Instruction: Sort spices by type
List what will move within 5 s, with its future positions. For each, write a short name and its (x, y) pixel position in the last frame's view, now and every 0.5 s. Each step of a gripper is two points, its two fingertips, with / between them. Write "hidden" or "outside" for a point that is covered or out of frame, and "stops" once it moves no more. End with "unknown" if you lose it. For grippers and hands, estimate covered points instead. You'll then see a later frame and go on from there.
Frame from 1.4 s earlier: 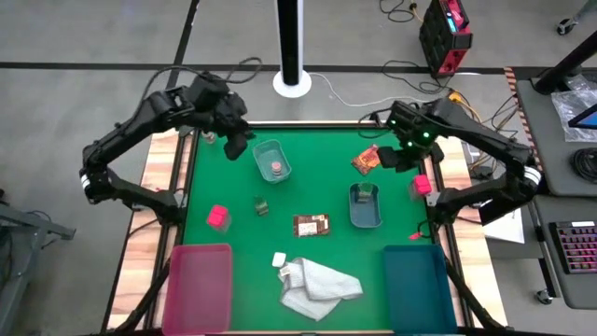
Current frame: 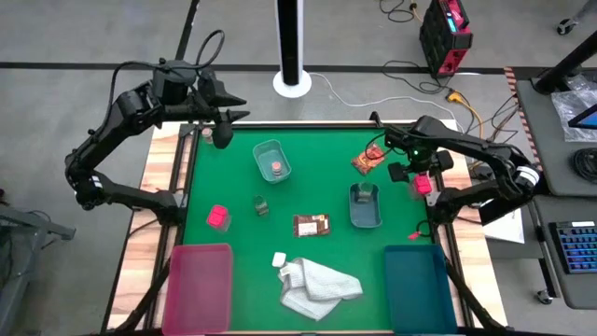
red-lidded spice jar: (420, 187) (417, 187) (414, 188) (410, 182) (405, 171) (388, 206) (411, 256) hidden hidden hidden hidden
robot's left gripper: (247, 104)/(249, 112) (247, 105)/(249, 113) (247, 104)/(250, 112) (248, 104)/(250, 112) (252, 101)/(255, 108) (256, 121)/(260, 126) (257, 127)/(261, 133) (254, 125)/(259, 131) stops
robot's right gripper: (409, 182)/(429, 177) (415, 190)/(434, 185) (410, 194)/(428, 187) (406, 191)/(417, 188) (398, 172)/(409, 168) (397, 215)/(403, 205) (426, 260)/(425, 246) (423, 267)/(419, 254) (415, 271)/(414, 257) (412, 273)/(411, 259) (421, 283)/(423, 258)

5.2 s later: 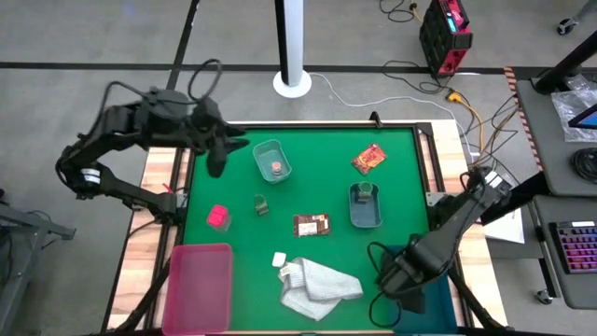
robot's left gripper: (247, 134)/(250, 142) (253, 141)/(255, 149) (241, 159)/(244, 164) (238, 175)/(244, 176) (246, 130)/(252, 135) (273, 131)/(274, 136) (258, 106)/(260, 111) (242, 104)/(244, 108) (231, 100)/(233, 105) (225, 99)/(227, 103) (236, 99)/(238, 103)
robot's right gripper: (415, 294)/(420, 268) (349, 199)/(366, 183) (339, 130)/(355, 119) (346, 112)/(358, 104) (331, 115)/(340, 103) (335, 152)/(338, 139) (325, 180)/(329, 168) (313, 199)/(315, 186) (312, 221)/(313, 203) (313, 226)/(314, 212) (315, 221)/(315, 220)

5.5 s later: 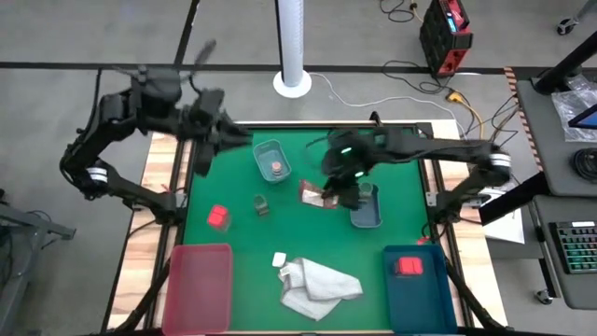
brown and orange spice packet: (318, 195) (331, 205) (338, 210) (330, 210) (315, 215) (265, 201) (246, 190) (294, 257) (296, 246) stops
robot's left gripper: (253, 141)/(252, 147) (298, 166)/(299, 177) (318, 185)/(315, 205) (315, 199)/(309, 214) (299, 208)/(299, 208) (251, 186)/(251, 186) (249, 185)/(249, 185) (291, 199)/(291, 199) (295, 230)/(295, 230) (297, 233)/(297, 233) (290, 245)/(289, 248)
robot's right gripper: (322, 195)/(322, 195) (335, 204)/(335, 204) (340, 210)/(340, 209) (329, 206)/(328, 205) (313, 212)/(312, 212) (300, 185)/(294, 181) (289, 192)/(286, 180) (315, 201)/(309, 186) (350, 199)/(348, 185) (354, 192)/(353, 180) (352, 190)/(352, 178)

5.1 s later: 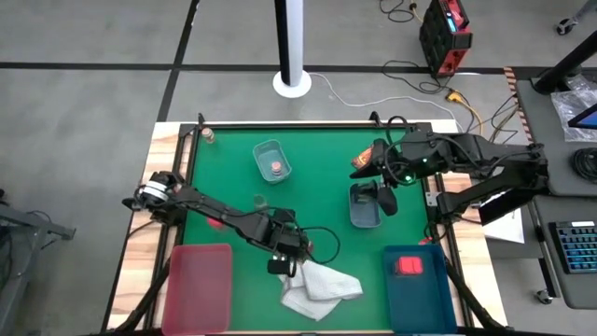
brown and orange spice packet: (296, 246) (298, 244) (299, 240) (302, 239) (307, 236) (312, 233) (316, 209) (316, 205) (318, 203) (331, 190) (336, 177)
robot's left gripper: (292, 241)/(291, 246) (289, 241)/(287, 254) (296, 235)/(294, 247) (293, 236)/(292, 247) (297, 242)/(297, 243) (303, 238)/(303, 238) (309, 215)/(309, 216) (312, 207)/(312, 207) (313, 208)/(311, 211) (308, 188)/(305, 198) (317, 177)/(318, 188)
robot's right gripper: (350, 190)/(350, 178) (346, 193)/(347, 181) (344, 193)/(345, 182) (343, 191)/(345, 180) (342, 191)/(344, 180) (345, 188)/(347, 177) (341, 198)/(340, 185) (320, 207)/(316, 191) (315, 202)/(315, 201) (332, 189)/(332, 189) (328, 176)/(328, 176)

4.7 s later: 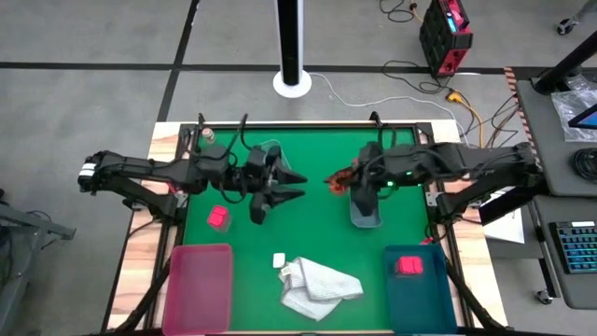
brown and orange spice packet: (340, 181) (334, 176) (331, 176) (328, 182) (330, 184) (335, 179) (337, 174) (337, 167) (336, 168) stops
robot's left gripper: (308, 182)/(306, 193) (318, 170)/(321, 184) (317, 163)/(321, 179) (321, 175)/(322, 176) (312, 168)/(312, 170) (306, 176)/(306, 177) (306, 183)/(306, 194) (314, 169)/(315, 185) (323, 166)/(324, 182) (335, 167)/(338, 182) (329, 174)/(330, 176)
robot's right gripper: (337, 180)/(337, 180) (328, 175)/(328, 175) (327, 176)/(327, 175) (324, 187)/(324, 186) (329, 185)/(329, 185) (328, 178)/(328, 178) (332, 173)/(332, 173) (331, 166)/(331, 166) (330, 168)/(330, 168) stops

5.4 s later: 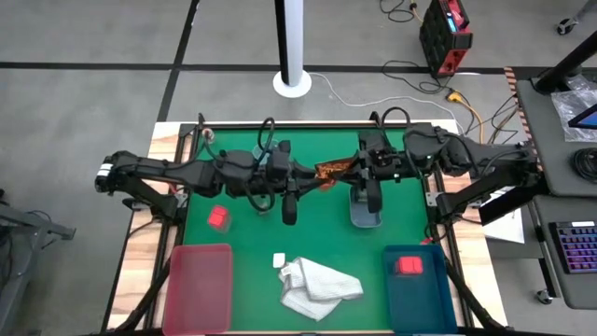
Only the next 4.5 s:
brown and orange spice packet: (333, 173) (332, 181) (331, 189) (325, 198) (302, 210) (278, 222) (231, 251) (215, 260) stops
robot's left gripper: (326, 174)/(327, 177) (303, 165)/(305, 180) (323, 178)/(324, 194) (330, 186)/(331, 195) (325, 193)/(325, 193) (289, 210)/(289, 210) (225, 252)/(225, 252) (217, 260)/(217, 260) (220, 258)/(220, 258) (220, 255)/(220, 255)
robot's right gripper: (330, 176)/(330, 176) (333, 184)/(333, 183) (327, 197)/(327, 196) (327, 196)/(327, 196) (325, 199)/(325, 198) (325, 200)/(325, 188) (314, 201)/(315, 189) (297, 206)/(298, 194) stops

